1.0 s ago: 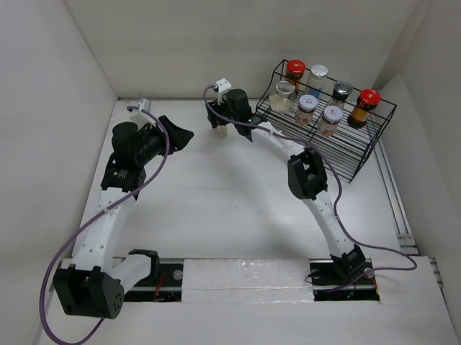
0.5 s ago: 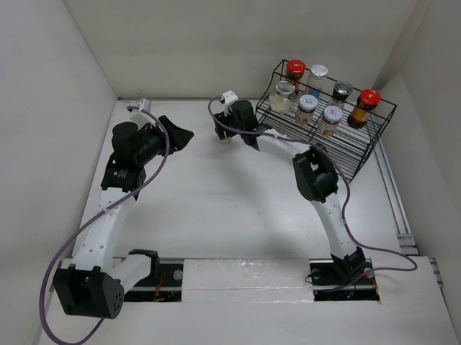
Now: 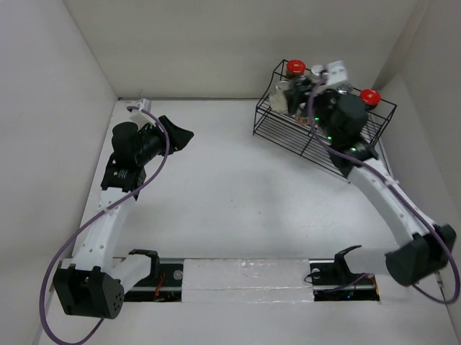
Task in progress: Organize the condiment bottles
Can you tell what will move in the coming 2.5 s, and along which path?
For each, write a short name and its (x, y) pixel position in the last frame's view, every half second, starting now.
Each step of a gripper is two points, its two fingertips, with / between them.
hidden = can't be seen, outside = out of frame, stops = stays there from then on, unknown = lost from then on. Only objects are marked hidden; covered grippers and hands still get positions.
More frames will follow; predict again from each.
clear bottle of pale seasoning with black cap: (303, 110) hidden (353, 133) stops
robot's right gripper: (284, 90)/(304, 84) (358, 104)/(380, 108) (347, 123)/(366, 127) (345, 122)/(371, 128) (280, 105)/(307, 93) (234, 166)/(252, 148)

